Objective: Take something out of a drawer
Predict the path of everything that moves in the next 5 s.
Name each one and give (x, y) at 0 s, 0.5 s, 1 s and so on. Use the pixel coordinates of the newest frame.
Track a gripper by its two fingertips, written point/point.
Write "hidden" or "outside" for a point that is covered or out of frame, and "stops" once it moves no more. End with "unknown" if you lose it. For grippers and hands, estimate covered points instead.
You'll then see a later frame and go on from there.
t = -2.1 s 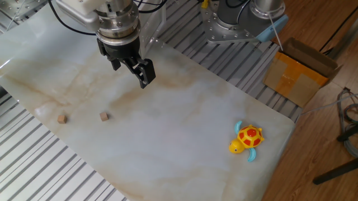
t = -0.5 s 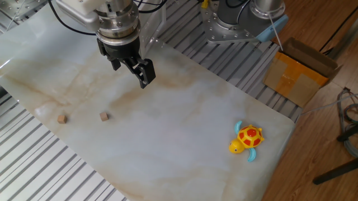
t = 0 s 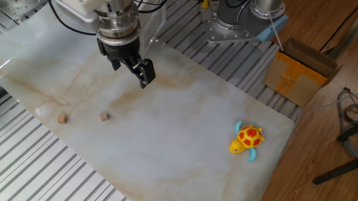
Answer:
gripper: (143, 83)/(119, 67) (143, 83)/(120, 68) (132, 80)/(132, 80) (132, 76)/(132, 75) (132, 71)/(131, 71) (132, 70)/(131, 69) (129, 76)/(129, 76) (128, 75)/(128, 75) (129, 76)/(127, 75) (135, 93)/(127, 90) (141, 94)/(130, 92)

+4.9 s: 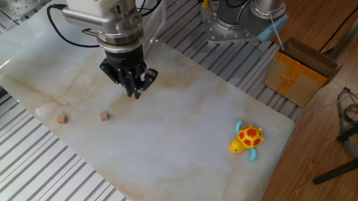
gripper: (139, 95)/(130, 92) (137, 78)/(124, 77) (136, 73)/(120, 73) (116, 59)/(100, 60) (109, 53)/(94, 56) (100, 44)/(85, 47) (105, 53)/(90, 56) (107, 57)/(92, 60) (104, 51)/(84, 56) (101, 37)/(82, 42) (105, 31)/(85, 37)

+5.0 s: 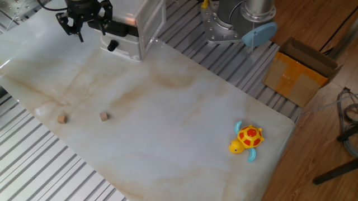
gripper: (104, 33)/(84, 39) (108, 30)/(87, 37) (111, 29)/(89, 38) (110, 28)/(90, 39) (110, 27)/(91, 38) (111, 27)/(92, 37) (112, 25)/(93, 36) (112, 27)/(94, 38) (110, 31)/(94, 42) (107, 32)/(91, 43) (105, 36)/(89, 46)

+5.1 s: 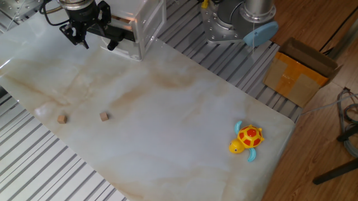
gripper: (104, 35)/(88, 45) (106, 24)/(85, 36) (110, 18)/(89, 31) (115, 21)/(94, 34) (116, 20)/(96, 33) (115, 19)/(96, 32) (114, 17)/(95, 30) (115, 22)/(97, 34) (113, 23)/(96, 35) (110, 22)/(92, 34) (109, 17)/(91, 29)

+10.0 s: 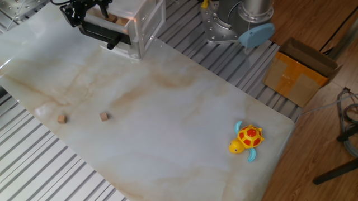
translucent drawer with black handle: (117, 22) (117, 22) (117, 22) (116, 24) (115, 26) (113, 28) (112, 30) (110, 31) stops
gripper: (106, 17)/(86, 29) (107, 18)/(88, 31) (106, 22)/(88, 34) (106, 25)/(88, 37) (106, 29)/(88, 40) (106, 31)/(88, 42) (107, 34)/(89, 46) (108, 37)/(90, 48) (108, 38)/(90, 49) (108, 28)/(90, 38) (107, 26)/(90, 35)

